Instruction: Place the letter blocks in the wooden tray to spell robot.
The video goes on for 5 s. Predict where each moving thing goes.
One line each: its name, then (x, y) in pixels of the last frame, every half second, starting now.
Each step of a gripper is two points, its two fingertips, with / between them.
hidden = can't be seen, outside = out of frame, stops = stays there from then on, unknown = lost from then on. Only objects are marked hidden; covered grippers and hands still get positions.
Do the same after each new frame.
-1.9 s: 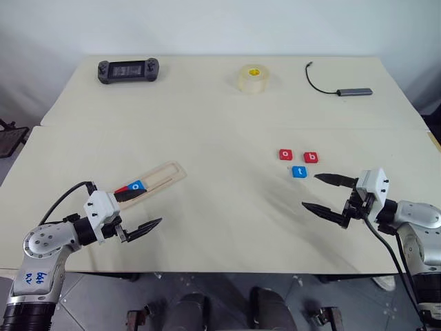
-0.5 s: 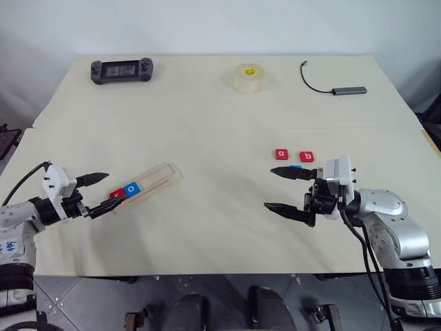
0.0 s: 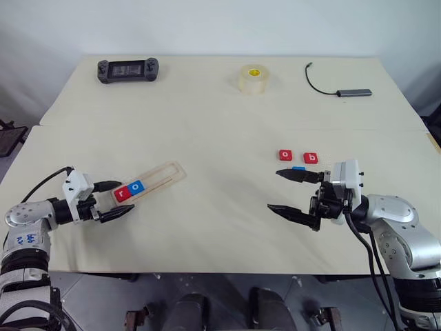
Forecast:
wooden tray: (148, 185) (169, 188) (203, 194) (239, 205) stops
red letter r block: (123, 194) (142, 195) (177, 197) (211, 201) (215, 202) (216, 202) (215, 202) stops
blue letter o block: (136, 188) (156, 189) (192, 193) (227, 201) (231, 203) (232, 203) (231, 203) stops
red letter b block: (311, 158) (314, 159) (317, 160) (314, 159) (314, 159) (315, 159) (314, 159) (315, 159) (313, 159) (313, 157) (316, 167)
left gripper: (123, 183)/(135, 205) (143, 185)/(153, 207) (179, 186)/(184, 211) (215, 190)/(216, 217) (200, 188)/(202, 217) (178, 180)/(185, 211) (187, 182)/(196, 213) (192, 183)/(202, 215) (194, 183)/(204, 216) (196, 182)/(205, 215) (198, 180)/(208, 212)
right gripper: (276, 172)/(267, 205) (280, 175)/(271, 208) (292, 183)/(283, 214) (331, 201)/(317, 230) (350, 203)/(330, 229) (365, 201)/(338, 223) (336, 158)/(309, 172) (323, 162)/(297, 172) (320, 156)/(303, 158) (320, 155)/(307, 158) (323, 166)/(307, 170)

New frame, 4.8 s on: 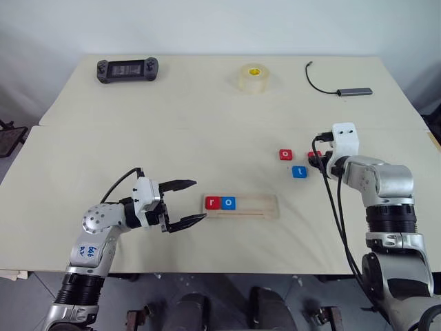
red letter b block: (315, 157) (317, 179) (318, 201) (317, 201) (317, 198) (300, 192) (264, 190) (245, 200) (245, 201) stops
left gripper: (197, 182)/(207, 214) (199, 177)/(209, 209) (202, 172)/(210, 203) (204, 183)/(210, 217) (205, 186)/(211, 222) (204, 186)/(210, 222) (201, 186)/(209, 220) stops
right gripper: (321, 156)/(309, 159) (324, 178)/(306, 181) (327, 201)/(303, 203) (327, 187)/(317, 213) (321, 189)/(318, 209) (299, 185)/(298, 199) (262, 183)/(262, 197) (245, 193)/(244, 207) (247, 196)/(247, 206) (250, 199)/(250, 205) (253, 200)/(253, 203)

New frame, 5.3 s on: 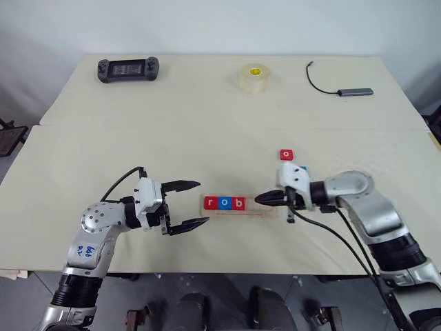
red letter o block: (287, 154) (289, 155) (286, 154) (286, 154) (286, 154) (286, 154) (285, 153) (304, 163) (312, 193) (317, 201) (317, 201)
left gripper: (201, 183)/(209, 218) (199, 181)/(208, 212) (203, 179)/(211, 211) (204, 179)/(213, 211) (205, 179)/(215, 212) (207, 178)/(217, 211) (206, 177)/(216, 210) (211, 177)/(220, 210) (214, 177)/(222, 210) (211, 181)/(218, 214) (208, 185)/(216, 219)
right gripper: (254, 199)/(254, 201) (345, 188)/(324, 207) (362, 188)/(336, 202) (341, 170)/(315, 184) (319, 152)/(295, 165) (300, 150)/(279, 157) (292, 151)/(279, 155) (311, 162)/(298, 168) (322, 195)/(301, 199) (323, 192)/(308, 213) (313, 188)/(311, 214)

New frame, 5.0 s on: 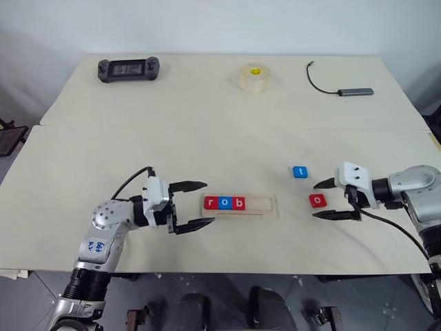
red letter o block: (317, 201) (308, 197) (256, 199) (255, 201) stops
blue letter t block: (300, 172) (298, 171) hidden (302, 173) (303, 173) (302, 172) (300, 172) (302, 173) (304, 174) (312, 190) (314, 203)
right gripper: (313, 188)/(311, 214) (306, 190)/(306, 204) (254, 192)/(255, 208) (267, 187)/(264, 206) (285, 179)/(277, 205) (327, 177)/(306, 197) (345, 176)/(318, 190) (328, 175)/(307, 184) (311, 173)/(297, 178) (322, 183)/(310, 198) (328, 190)/(319, 217)

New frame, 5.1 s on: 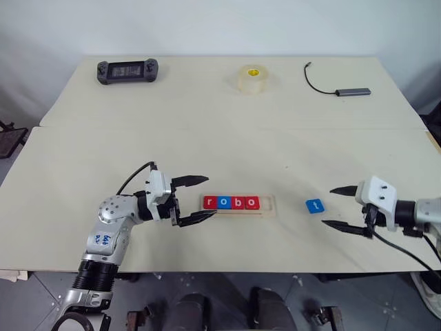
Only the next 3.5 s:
blue letter t block: (315, 206) (316, 205) (303, 198) (272, 200) (267, 203) (263, 203) stops
left gripper: (209, 179)/(218, 211) (209, 184)/(217, 217) (208, 183)/(217, 217) (208, 182)/(218, 216) (207, 182)/(217, 216) (206, 181)/(216, 215) (199, 181)/(209, 213) (183, 179)/(192, 211)
right gripper: (329, 192)/(321, 221) (313, 190)/(315, 215) (300, 191)/(301, 206) (268, 190)/(271, 209) (272, 190)/(275, 210) (279, 195)/(280, 201) (281, 196)/(281, 208) (316, 188)/(313, 221)

